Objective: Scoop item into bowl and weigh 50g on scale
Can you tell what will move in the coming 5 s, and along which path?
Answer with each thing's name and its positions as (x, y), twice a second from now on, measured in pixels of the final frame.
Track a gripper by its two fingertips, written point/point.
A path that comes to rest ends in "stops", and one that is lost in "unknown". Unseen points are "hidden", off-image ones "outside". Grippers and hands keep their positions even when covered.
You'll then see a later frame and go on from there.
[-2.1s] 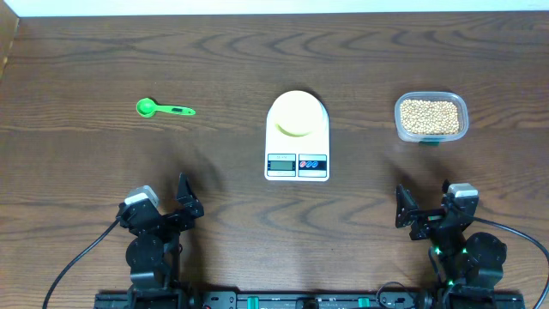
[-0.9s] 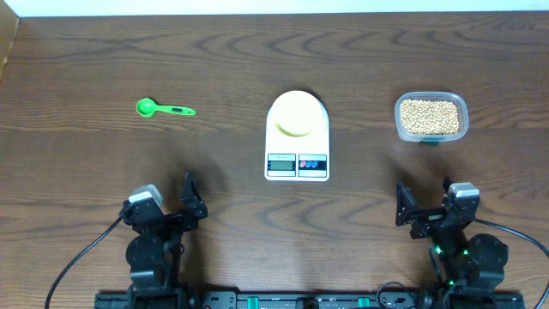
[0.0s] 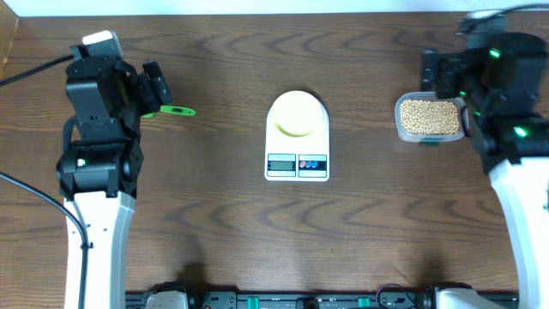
green measuring scoop: (162, 108) (162, 108) (162, 108) (163, 108) (164, 107) (159, 106) (160, 103) (202, 88) (269, 81) (309, 87) (318, 88)
robot's left gripper: (98, 80)/(149, 68) (67, 129)/(103, 107) (94, 117)/(131, 104) (106, 113)/(143, 105) (110, 111)/(146, 103) (119, 108)/(136, 104) (132, 109)/(133, 109) (165, 83)/(166, 83) (251, 79)/(253, 79) (289, 78)/(290, 78) (291, 77)/(292, 77)
robot's right gripper: (419, 55)/(473, 48) (369, 69)/(408, 56) (360, 69)/(392, 64) (360, 72)/(391, 69) (358, 72)/(388, 70) (358, 72)/(388, 71) (358, 72)/(387, 71) (359, 69)/(379, 77) (329, 83)/(341, 83) (325, 90)/(335, 90) (329, 92)/(329, 92)

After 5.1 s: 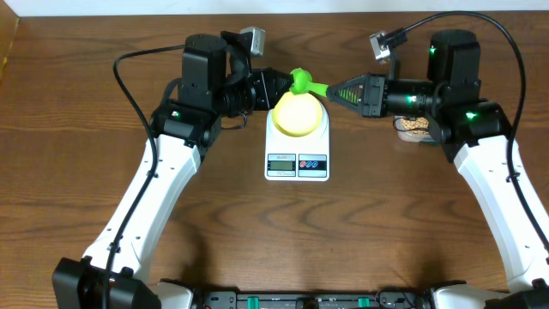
green measuring scoop: (319, 88) (330, 94) hidden hidden hidden hidden hidden hidden hidden hidden hidden
robot's left gripper: (291, 77)/(292, 77) (273, 93)/(294, 96) (268, 136)/(292, 147) (309, 157)/(329, 172) (309, 162)/(328, 176) (306, 162)/(325, 175) (307, 164)/(326, 178) (301, 172)/(322, 189) (279, 126)/(318, 152) (256, 130)/(298, 157) (253, 132)/(295, 158)
robot's right gripper: (329, 92)/(329, 92) (369, 101)/(369, 101) (423, 109)/(423, 109) (434, 113)/(434, 113) (437, 115)/(437, 115) (439, 115)/(439, 115) (440, 115)/(440, 115) (441, 114)/(441, 114) (446, 112)/(446, 112) (457, 119)/(457, 119) (452, 121)/(452, 121)

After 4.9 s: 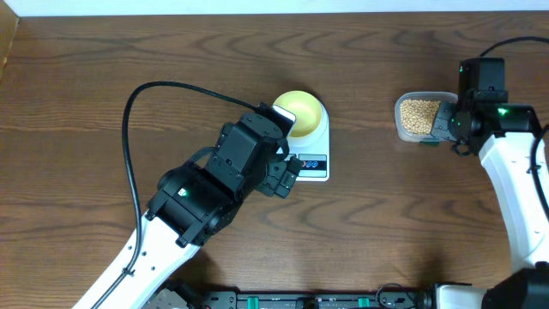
green measuring scoop: hidden hidden hidden hidden (443, 129) (449, 130) (454, 125) (440, 112) (395, 102) (348, 94) (326, 97)
robot's right gripper: (454, 124)/(454, 124) (442, 120)/(442, 120) (431, 127)/(431, 127) (439, 132)/(439, 132) (441, 133)/(441, 133) (465, 134)/(465, 134) (461, 132)/(461, 132) (462, 120)/(462, 120) (395, 114)/(395, 114) (353, 99)/(353, 99) (333, 101)/(333, 101)

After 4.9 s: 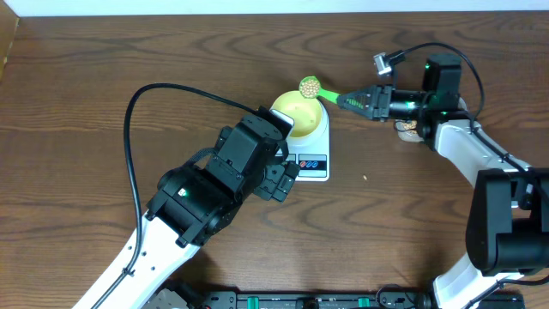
green measuring scoop: (329, 95) (315, 106) (318, 113) (309, 105) (305, 100) hidden hidden (442, 113) hidden (439, 121) (443, 120)
robot's right gripper: (339, 100)/(339, 100) (323, 113)/(323, 113) (326, 116)/(326, 116) (320, 113)/(320, 113) (312, 113)/(312, 113) (317, 110)/(317, 110) (403, 87)/(403, 87) (435, 107)/(435, 107) (432, 118)/(432, 118) (439, 126)/(439, 126) (449, 118)/(449, 118)

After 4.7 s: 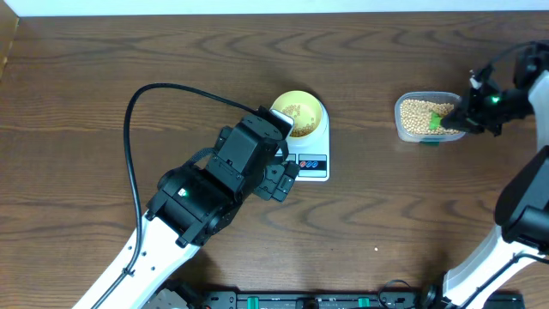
green measuring scoop: (439, 121) (445, 120) (439, 108) (416, 94) (360, 97) (330, 106) (315, 110) (316, 104) (315, 106) (313, 101) (311, 99)
robot's right gripper: (444, 123)/(444, 123) (451, 123)/(451, 123) (457, 120)/(457, 120) (421, 101)/(421, 101) (369, 105)/(369, 105) (341, 110)/(341, 110) (325, 113)/(325, 113) (327, 107)/(327, 107) (321, 113)/(321, 113) (327, 99)/(327, 99) (316, 109)/(316, 109)

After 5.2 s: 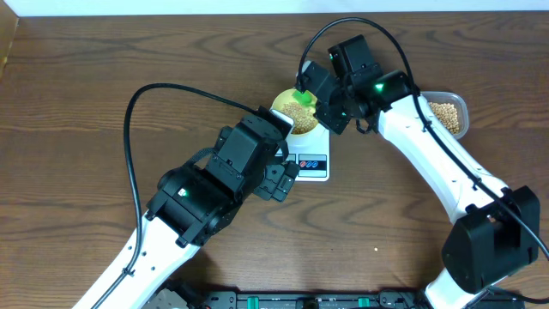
green measuring scoop: (309, 100) (309, 96) (385, 55) hidden hidden (441, 122) (437, 124) (437, 120) (442, 113) (443, 111) (445, 108)
robot's right gripper: (321, 107)/(321, 107) (319, 103)/(319, 103) (429, 80)/(429, 80) (443, 104)/(443, 104) (446, 109)/(446, 109) (435, 126)/(435, 126) (435, 128)/(435, 128) (442, 124)/(442, 124) (443, 120)/(443, 120) (447, 130)/(447, 130) (454, 118)/(454, 118)

